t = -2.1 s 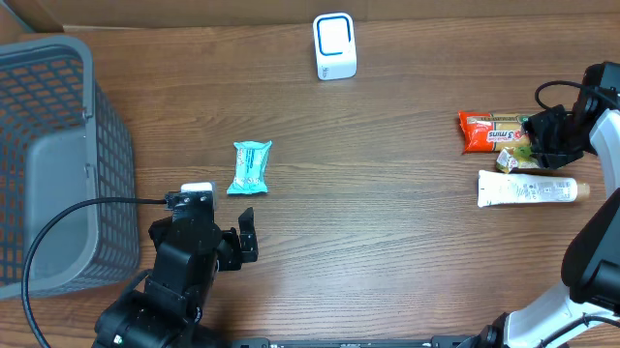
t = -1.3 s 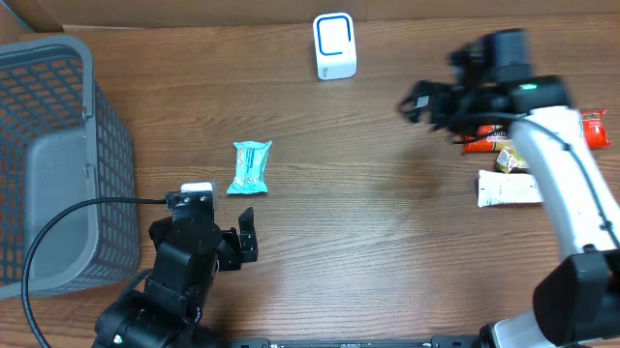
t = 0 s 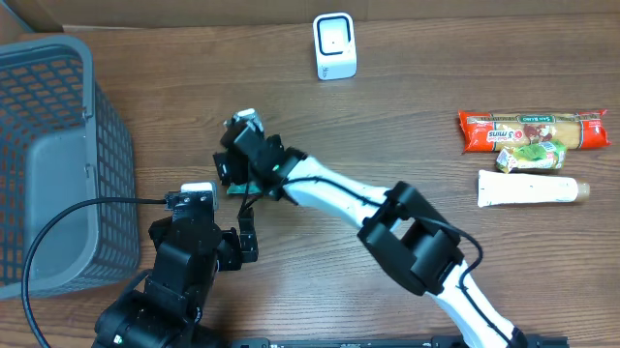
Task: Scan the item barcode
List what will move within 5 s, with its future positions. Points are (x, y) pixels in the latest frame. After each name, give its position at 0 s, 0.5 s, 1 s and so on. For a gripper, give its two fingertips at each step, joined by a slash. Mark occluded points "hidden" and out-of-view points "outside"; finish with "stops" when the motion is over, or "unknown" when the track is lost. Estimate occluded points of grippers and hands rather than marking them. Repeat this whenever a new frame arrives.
teal snack packet: (250, 167) (252, 170) (294, 182) (358, 167) (358, 167) (358, 167) (363, 165) (367, 163) (379, 158) (357, 153) (320, 163)
robot's right gripper: (227, 165)/(266, 149) (247, 169)/(279, 156) (290, 173)/(323, 159) (354, 152)/(392, 136) (343, 139)/(383, 122) (332, 184)/(356, 161) (341, 184)/(360, 165) (345, 181)/(361, 164) (365, 170)/(365, 170) (345, 165)/(345, 165) (323, 146)/(323, 146)

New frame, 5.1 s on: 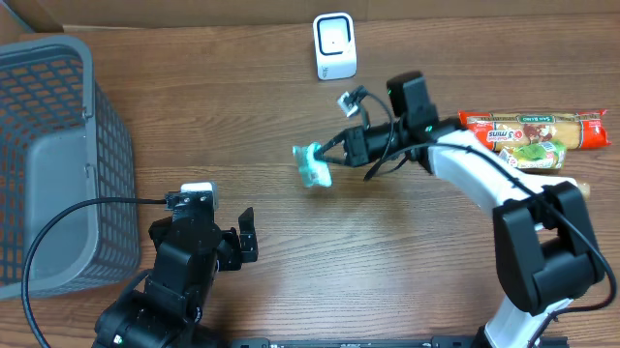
teal snack packet: (312, 165) (320, 183) (325, 186) (325, 186) (325, 186) (330, 191) (350, 211) (355, 207) (352, 206) (343, 200) (344, 200)
robot's right gripper: (316, 155)/(316, 155) (326, 174)/(326, 174) (366, 162)/(383, 167) (321, 172)/(321, 172) (296, 170)/(297, 170) (300, 170)/(308, 170) (340, 193)/(354, 190) (395, 179)/(402, 180) (380, 236)/(383, 235) (381, 176)/(387, 175) (380, 167)/(392, 166)

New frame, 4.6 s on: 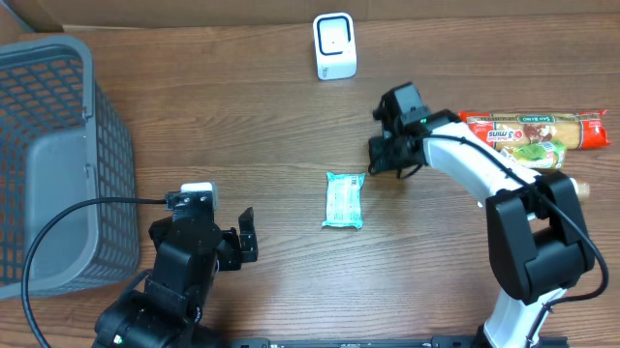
teal snack packet: (344, 200) (344, 200) (343, 200) (342, 201) (342, 201) (341, 202) (342, 202) (342, 202) (348, 156) (369, 150) (369, 151)
robot's right gripper: (378, 165)/(386, 164) (381, 167)/(392, 167) (366, 182)/(377, 183) (333, 183)/(359, 176) (349, 203)/(381, 183) (348, 214)/(373, 200) (356, 218)/(362, 215) (357, 217)/(360, 216) (364, 170)/(381, 156) (372, 156)/(395, 138) (339, 177)/(356, 157)

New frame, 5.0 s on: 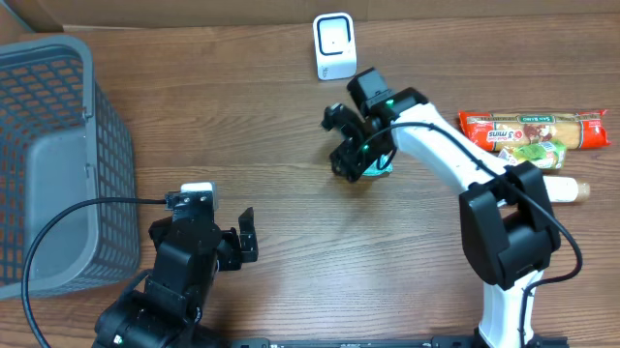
teal snack packet: (369, 151) (368, 145) (371, 146) (371, 146) (369, 146) (362, 146) (355, 149) (356, 142) (367, 112) (370, 77) (366, 47)
robot's right gripper: (339, 177)/(356, 157) (367, 184)/(385, 170) (383, 149)/(405, 138) (382, 148)/(404, 140) (378, 154)/(399, 145) (379, 151)/(400, 141) (373, 149)/(374, 148) (379, 156)/(380, 156) (394, 103)/(394, 103) (390, 95)/(390, 95) (393, 66)/(393, 66)

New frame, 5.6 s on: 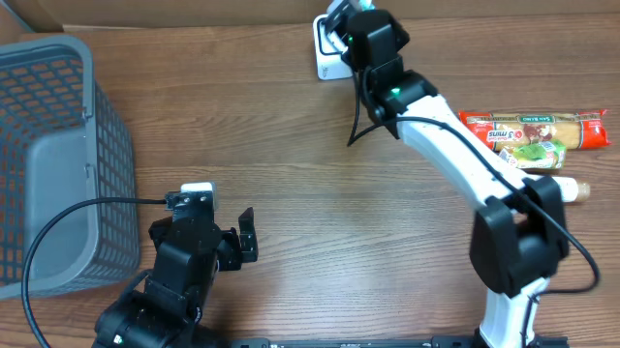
teal snack packet: (360, 10) (347, 6) (342, 16) (343, 17) (344, 14) (342, 31) (340, 80) (380, 111) (486, 116) (518, 139) hidden
robot's right gripper: (374, 21)/(374, 21) outside (342, 17)/(342, 17) (348, 11)/(348, 11) (347, 19)/(347, 19) (349, 9)/(349, 9) (349, 53)/(349, 53) (403, 107)/(403, 107) (528, 123)/(529, 123) (527, 134)/(552, 159) (431, 127)/(478, 128)

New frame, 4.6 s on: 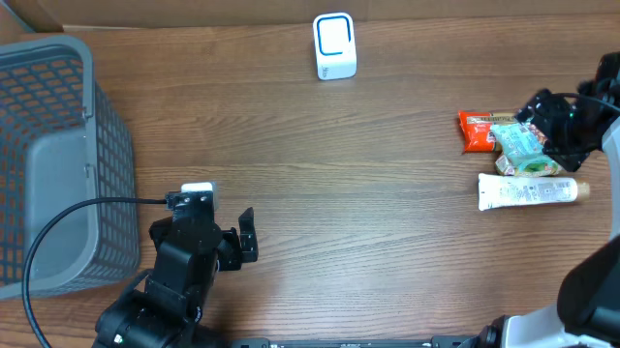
robot's left gripper: (186, 218)/(244, 213) (186, 218)/(244, 213) (186, 218)/(244, 213) (186, 218)/(244, 213) (187, 218)/(244, 213) (187, 218)/(244, 213) (187, 218)/(244, 213) (187, 218)/(244, 213) (172, 197)/(225, 185) (164, 207)/(217, 200) (170, 207)/(223, 204)
robot's right gripper: (514, 123)/(549, 155) (412, 138)/(459, 134) (406, 139)/(455, 132) (410, 131)/(460, 115) (427, 198)/(479, 175) (427, 213)/(478, 191) stops

